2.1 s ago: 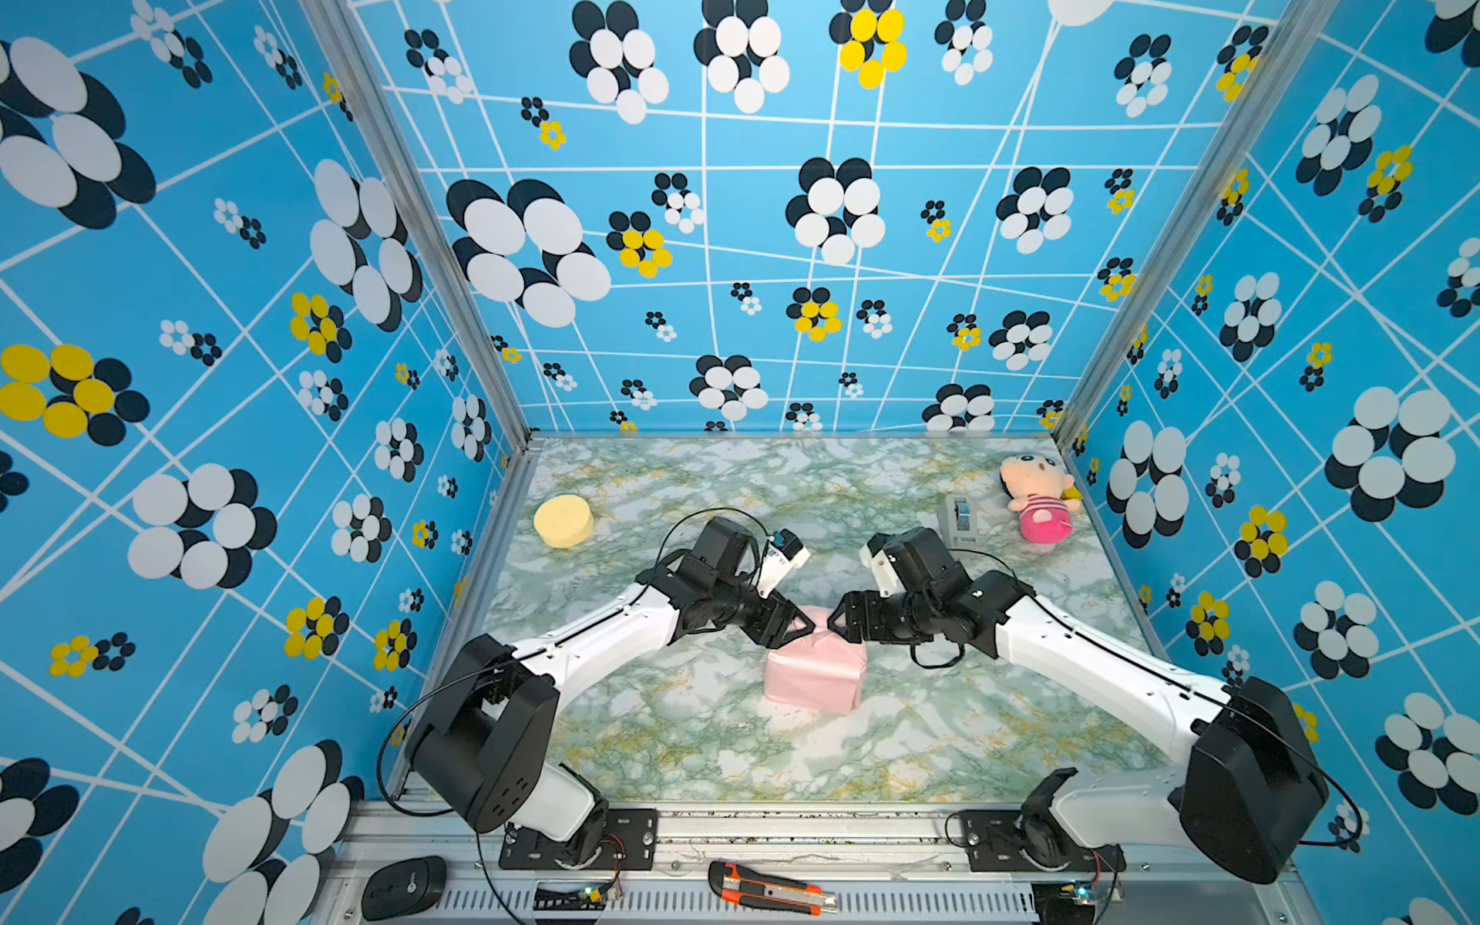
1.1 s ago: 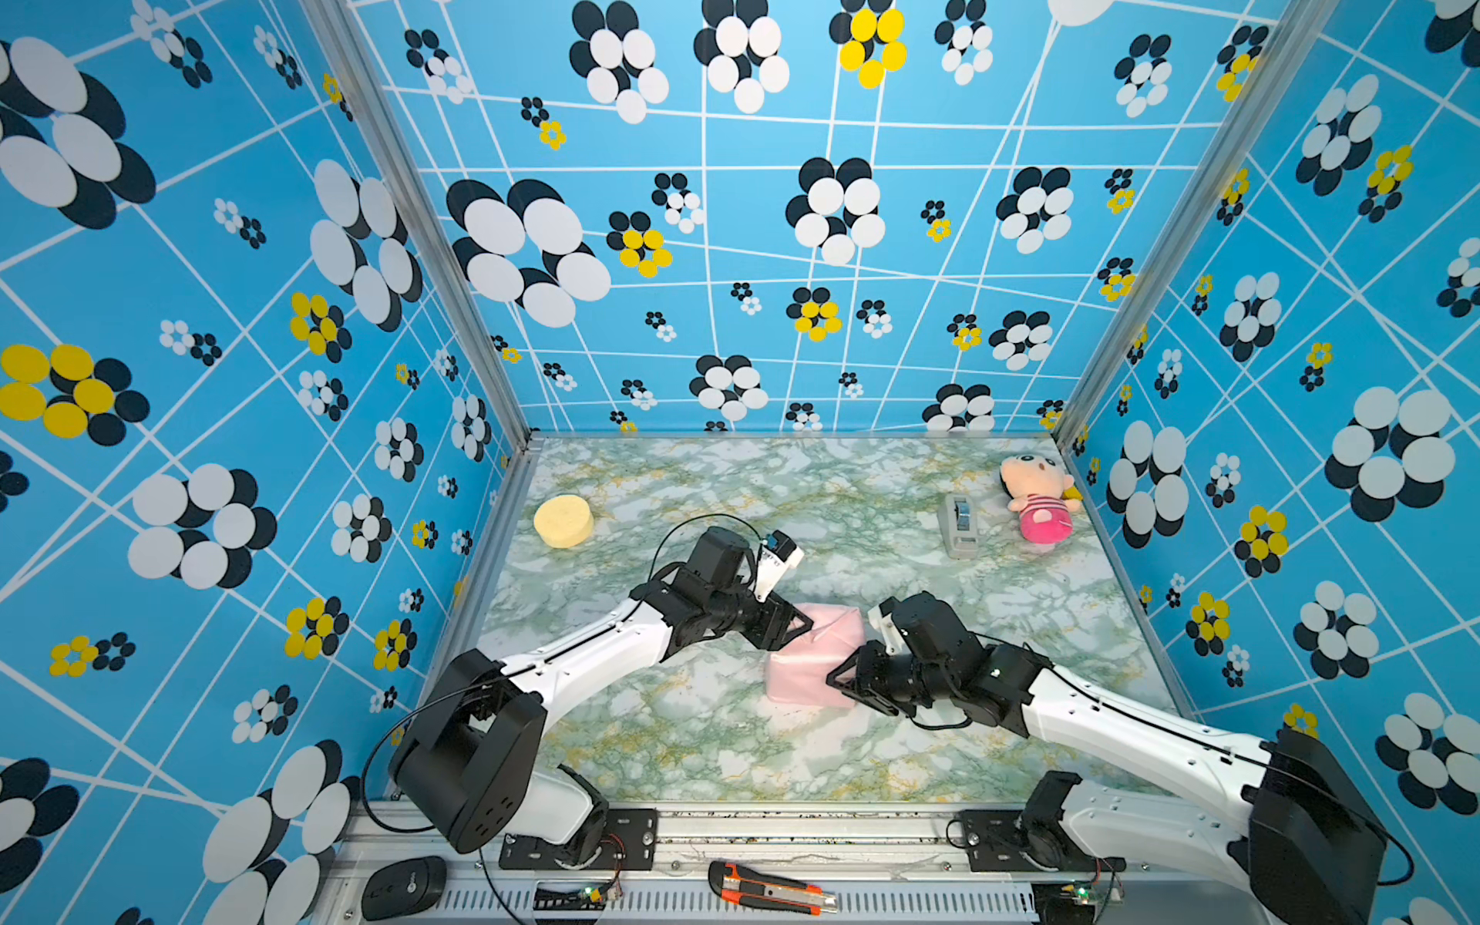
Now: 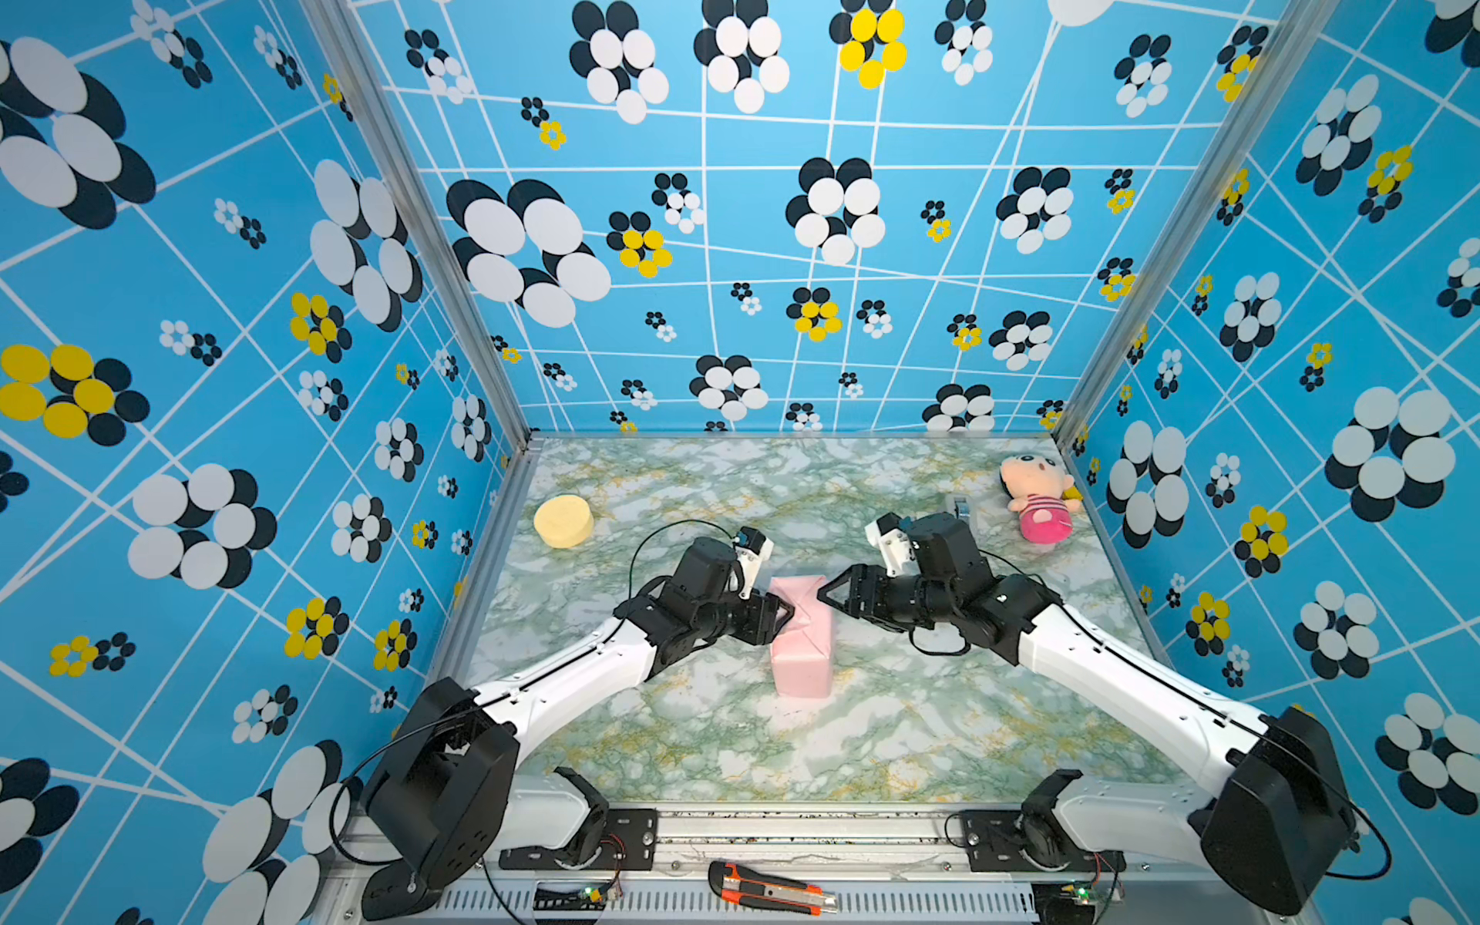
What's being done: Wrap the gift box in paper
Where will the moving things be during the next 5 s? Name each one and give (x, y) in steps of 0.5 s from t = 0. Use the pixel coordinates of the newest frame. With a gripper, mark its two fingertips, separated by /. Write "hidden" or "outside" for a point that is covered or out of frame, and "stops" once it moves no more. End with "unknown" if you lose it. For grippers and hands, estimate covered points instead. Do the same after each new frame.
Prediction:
robot's left gripper: (765, 602)/(792, 611) (771, 601)/(799, 610) (743, 619)/(774, 623) (753, 631)/(781, 633) (758, 623)/(785, 627) (764, 623)/(790, 628) (774, 623)/(800, 629) (774, 622)/(800, 628) (775, 621)/(801, 628) (767, 616)/(797, 622) (778, 602)/(806, 604)

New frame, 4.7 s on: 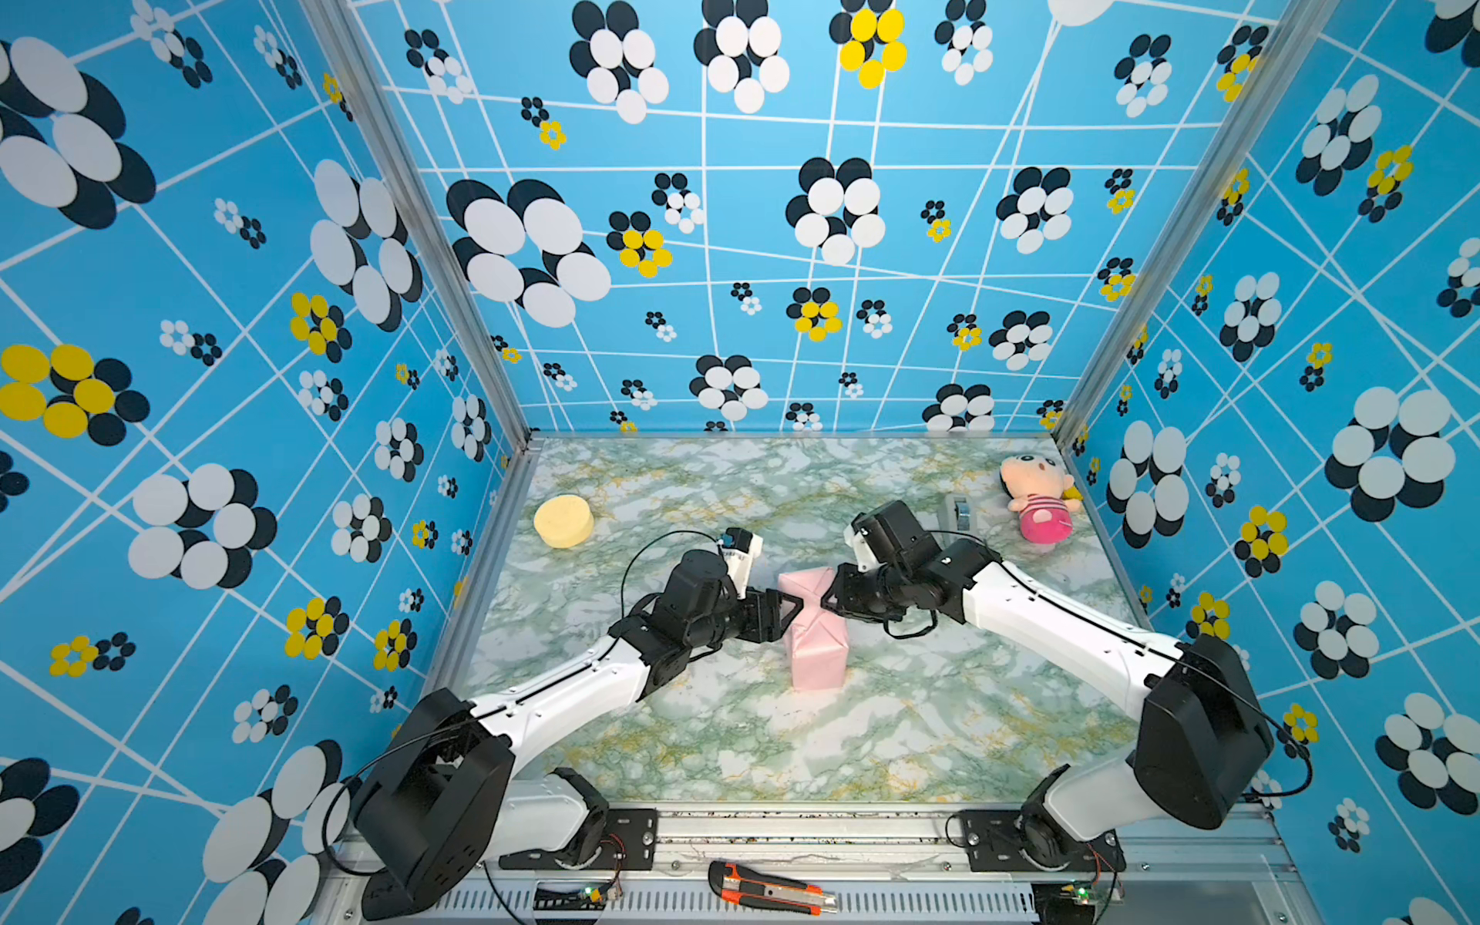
robot's right gripper: (824, 604)/(836, 607) (824, 603)/(838, 606) (891, 553)/(911, 562) (952, 530)/(968, 541) (974, 505)/(986, 515) (969, 504)/(980, 511) (961, 517)/(971, 525) (959, 522)/(968, 530) (962, 519)/(974, 528) (959, 525)/(970, 533) (954, 521)/(962, 528)

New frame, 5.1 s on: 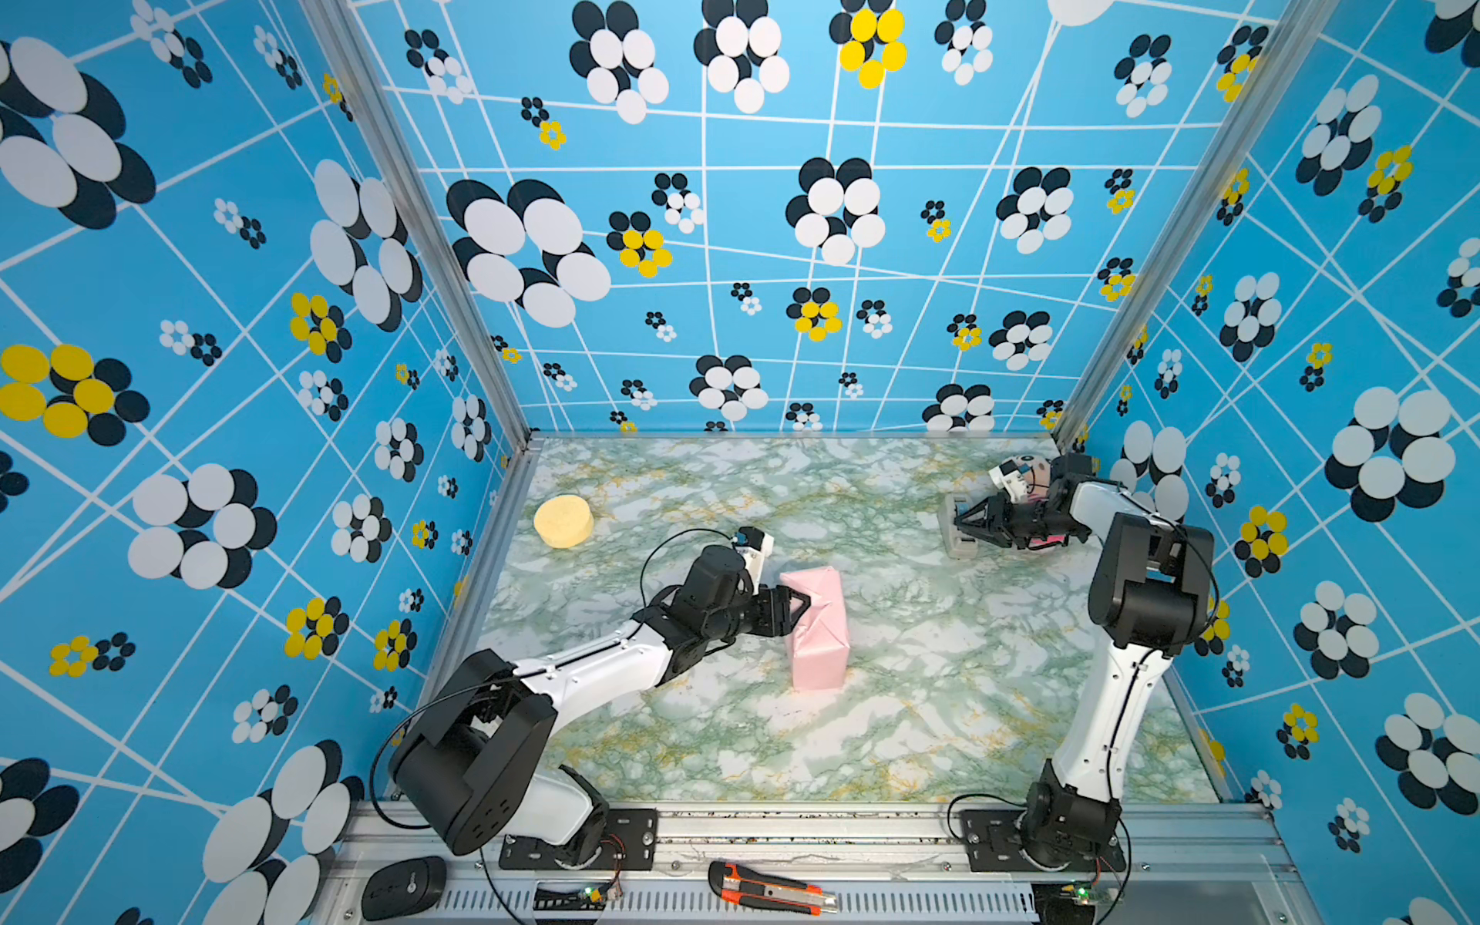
robot's right gripper: (954, 521)/(961, 528) (957, 524)/(960, 527) (959, 528)/(959, 528) (962, 528)/(962, 528) (966, 532)/(966, 532) (966, 557)/(966, 557) (968, 568)/(968, 569) (969, 587)/(969, 587) (976, 526)/(976, 527) (928, 544)/(928, 544) (847, 571)/(848, 571)

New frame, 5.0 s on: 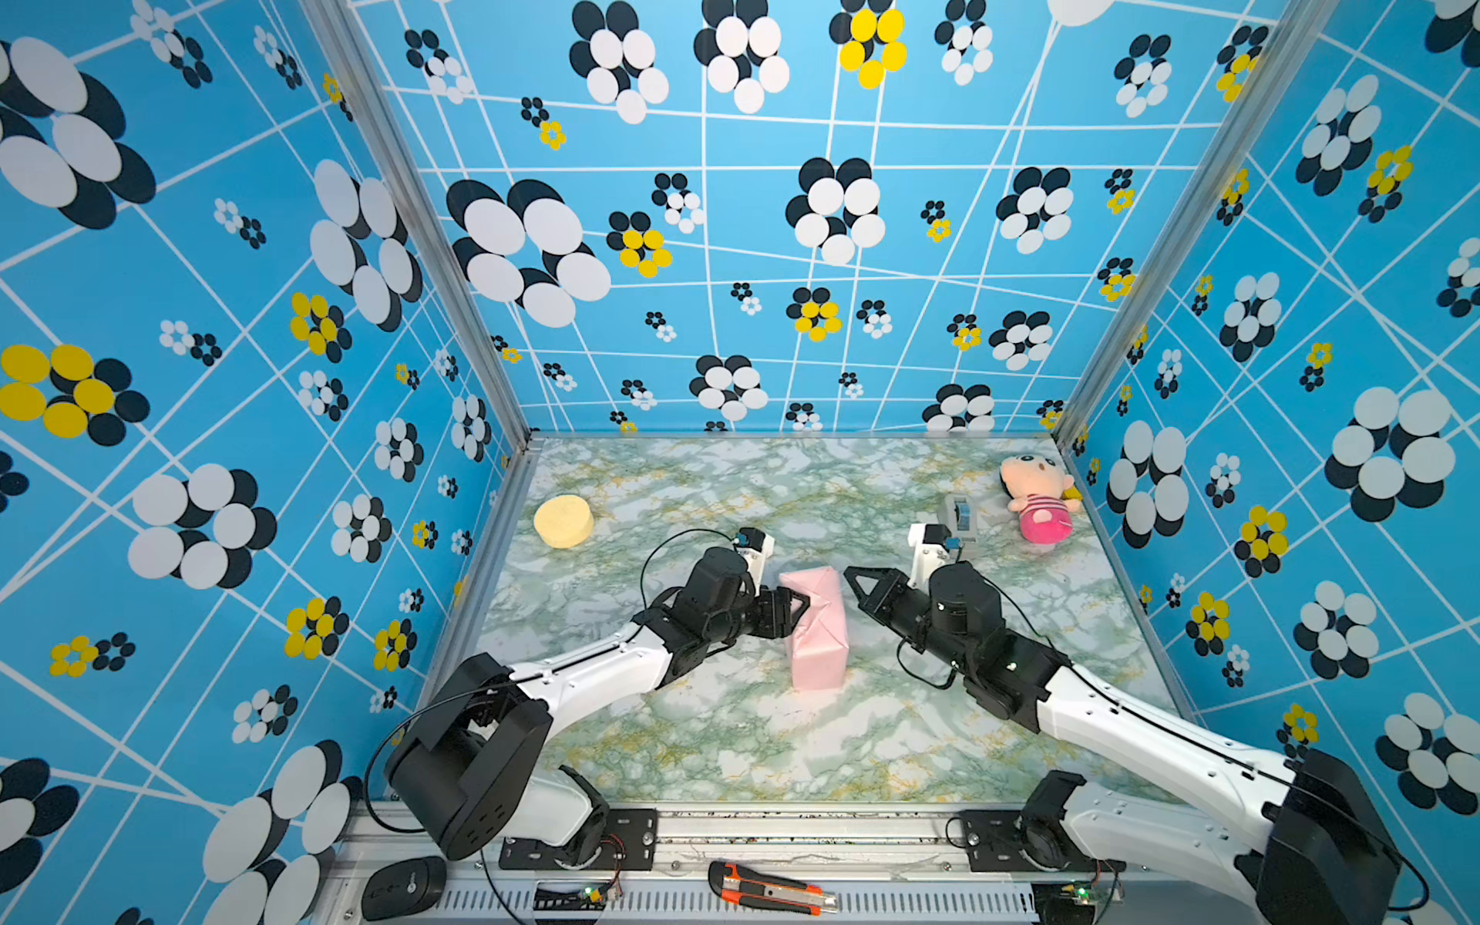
robot's right gripper: (847, 571)/(848, 571) (825, 582)/(825, 582) (825, 585)/(825, 585) (828, 592)/(828, 592) (830, 593)/(830, 594) (833, 591)/(840, 596) (871, 588)/(884, 598) (832, 564)/(832, 564) (820, 586)/(820, 587) (847, 581)/(849, 582) (822, 584)/(823, 584)

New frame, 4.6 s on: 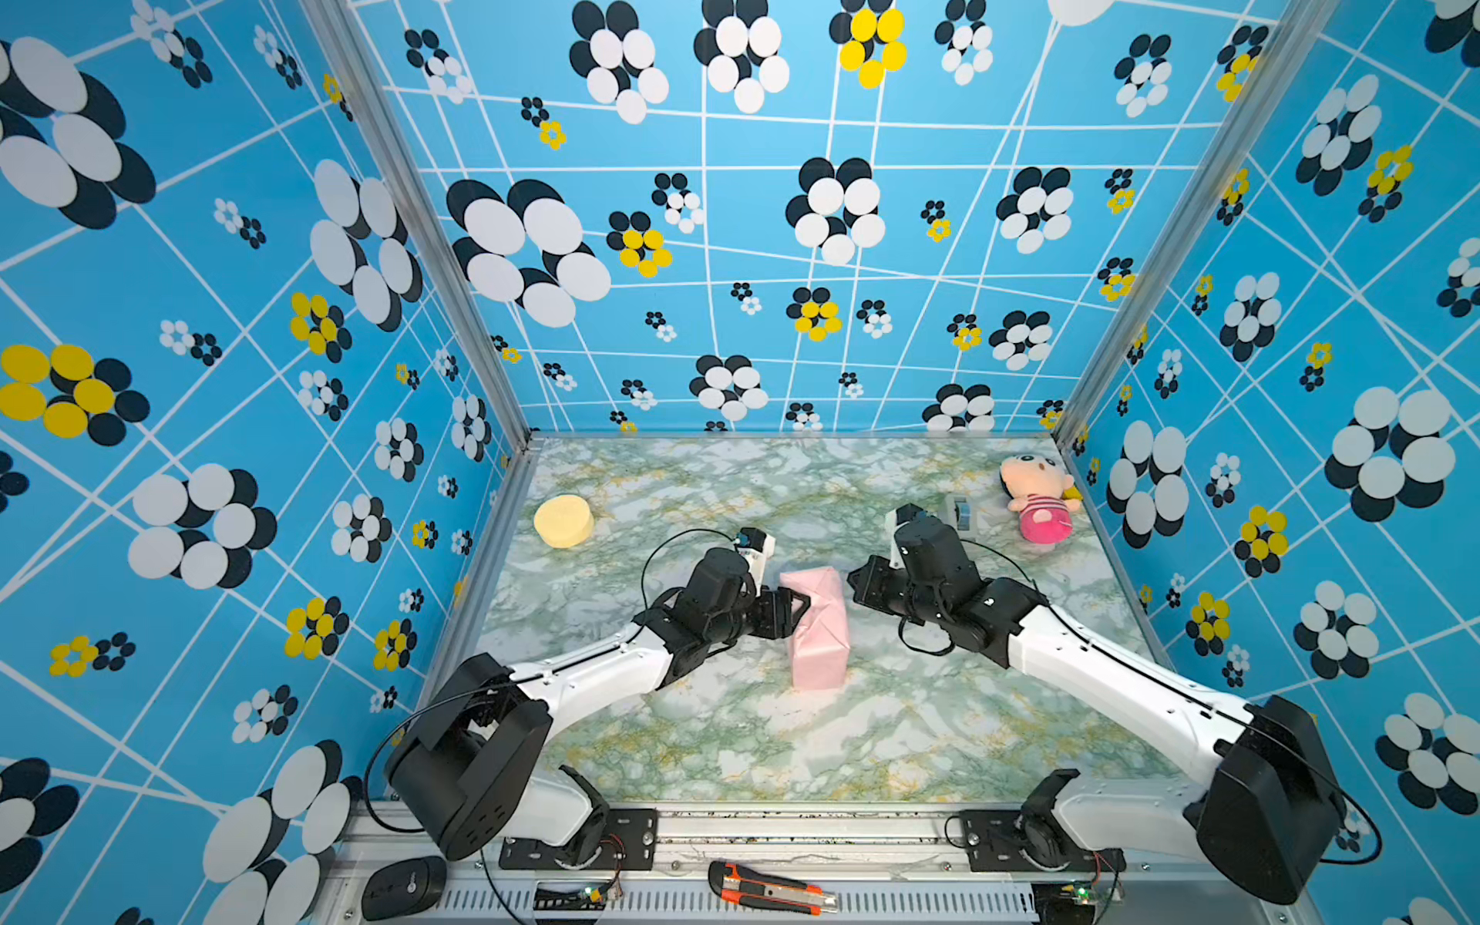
pink paper-wrapped gift box: (814, 629) (819, 627) (824, 625) (826, 624) (826, 624) (823, 625) (817, 626) (824, 627) (857, 634) (865, 644) (820, 641)
robot's left gripper: (779, 599)/(808, 603) (779, 599)/(808, 603) (782, 600)/(811, 604) (782, 600)/(811, 605) (782, 599)/(811, 604) (768, 602)/(803, 607) (778, 623)/(809, 626) (799, 605)/(833, 612) (834, 617)/(867, 629) (773, 587)/(810, 593) (666, 558)/(713, 554)
robot's right gripper: (850, 577)/(852, 578) (813, 596)/(813, 596) (838, 597)/(839, 598) (832, 576)/(832, 576) (844, 577)/(851, 580) (862, 574)/(883, 586) (849, 621)/(866, 630) (828, 630)/(844, 642) (896, 639)/(919, 652) (918, 621)/(944, 631) (843, 619)/(864, 629)

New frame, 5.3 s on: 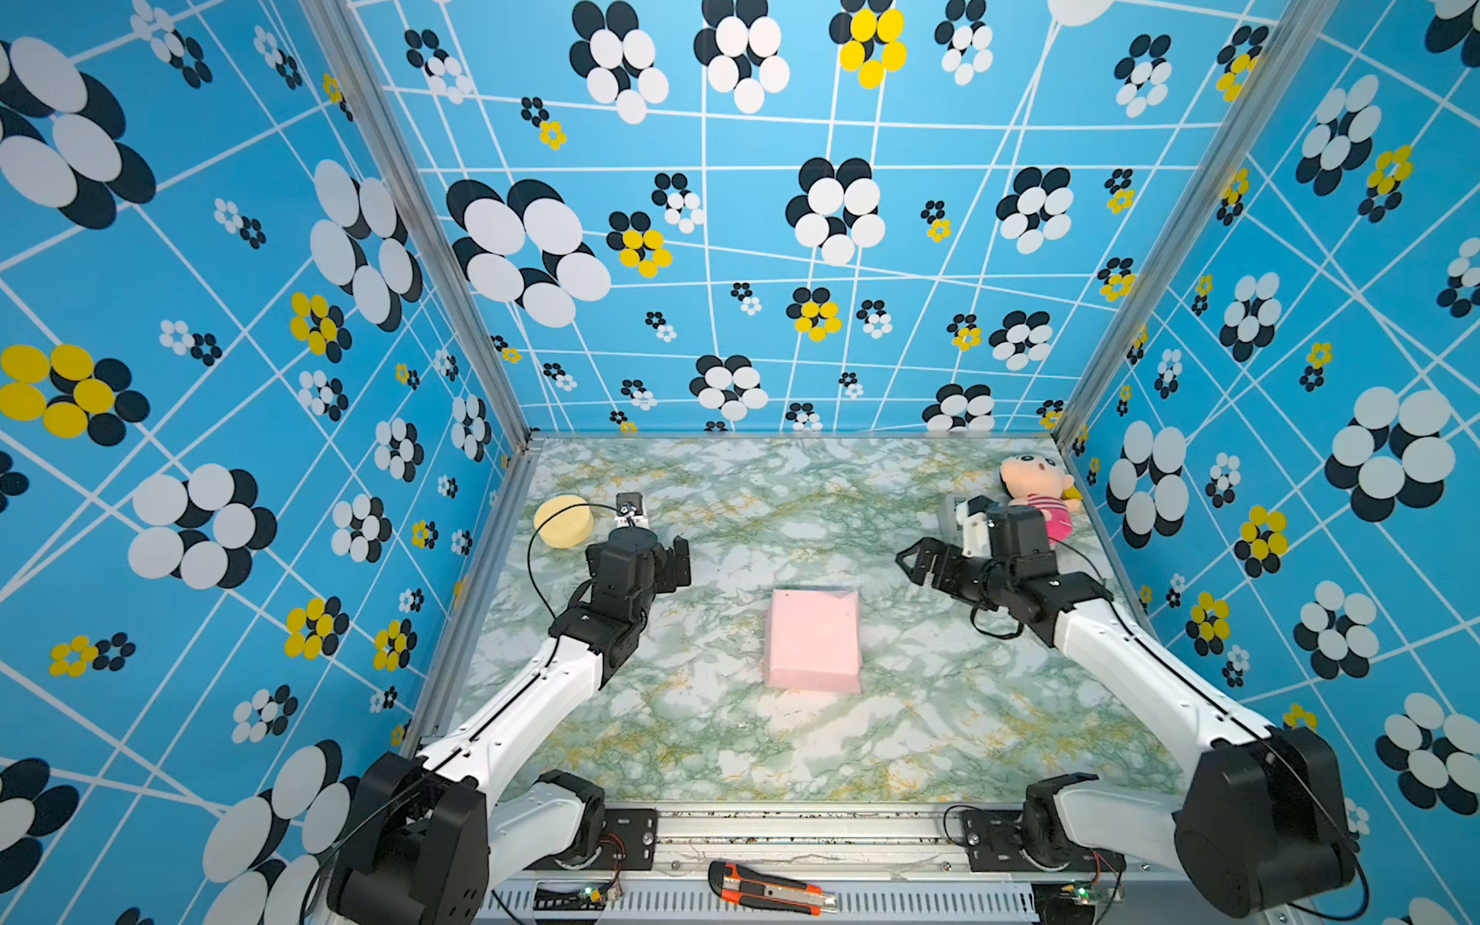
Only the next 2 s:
robot's left gripper: (617, 542)/(677, 539) (588, 563)/(645, 562) stops
robot's right gripper: (898, 559)/(941, 576) (963, 554)/(1020, 554) (970, 529)/(1029, 529) (954, 575)/(1009, 575) (958, 556)/(1013, 559)

